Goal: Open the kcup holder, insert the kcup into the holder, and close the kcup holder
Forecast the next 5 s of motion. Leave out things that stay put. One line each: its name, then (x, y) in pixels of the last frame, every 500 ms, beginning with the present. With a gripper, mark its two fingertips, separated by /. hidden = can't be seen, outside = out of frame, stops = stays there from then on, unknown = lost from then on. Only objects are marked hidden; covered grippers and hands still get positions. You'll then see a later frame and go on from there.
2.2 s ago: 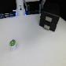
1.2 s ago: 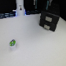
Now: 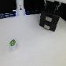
black k-cup holder drawer with silver handle: (49, 18) (49, 18) (49, 18) (49, 18) (49, 18) (49, 18) (49, 19) (49, 21) (49, 22) (48, 24) (48, 25)
white robot gripper with teal fingertips: (46, 9)/(55, 12) (46, 13)/(54, 17) (46, 17)/(53, 21) (46, 19)/(53, 23) (46, 19)/(52, 22) (46, 20)/(52, 22) (45, 22)/(51, 25) (44, 25)/(51, 28) (43, 28)/(50, 31) (42, 30)/(50, 33) (41, 32)/(49, 35)

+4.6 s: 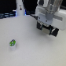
white robot gripper with teal fingertips: (42, 31)/(50, 34) (41, 32)/(49, 36) (39, 31)/(50, 37) (36, 28)/(45, 37) (34, 28)/(39, 39) (30, 29)/(33, 41) (26, 29)/(27, 42) (20, 31)/(20, 44) (16, 34)/(14, 47) (14, 37)/(12, 51) (14, 39)/(13, 52)

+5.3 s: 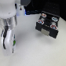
white k-cup with green lid: (13, 45) (13, 45) (14, 42) (20, 30) (28, 20) (36, 11) (43, 8) (47, 9) (49, 11) (49, 14) (48, 18)
white robot gripper with teal fingertips: (14, 39)/(13, 53) (14, 41)/(13, 49) (15, 38)/(14, 46) (21, 25)/(20, 32) (28, 15)/(30, 20) (35, 6)/(39, 11) (41, 4)/(46, 7) (44, 5)/(50, 7) (46, 7)/(52, 9) (47, 11)/(52, 13) (46, 14)/(52, 16)

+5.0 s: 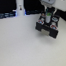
white k-cup with green lid: (48, 18) (48, 19) (48, 21) (48, 22) (48, 22) (48, 22) (48, 22) hidden hidden hidden hidden
black k-cup holder drawer with silver handle: (48, 25) (48, 25) (48, 25) (48, 25) (48, 25) (48, 25) (48, 25) (48, 25) (48, 25) (48, 24) (48, 22)
white robot gripper with teal fingertips: (46, 14)/(52, 16) (46, 16)/(51, 18) (46, 18)/(51, 20) (46, 18)/(53, 21) (45, 17)/(55, 20) (43, 17)/(55, 20) (41, 21)/(53, 24) (40, 27)/(52, 31) (41, 33)/(52, 36) (42, 34)/(53, 35) (45, 32)/(55, 33)

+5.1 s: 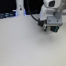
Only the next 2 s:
black k-cup holder drawer with silver handle: (49, 22) (49, 21) (49, 19) (49, 18) (49, 18)
white robot gripper with teal fingertips: (46, 31)/(56, 32) (49, 29)/(58, 28) (52, 26)/(60, 24) (54, 23)/(61, 21) (55, 21)/(61, 19)

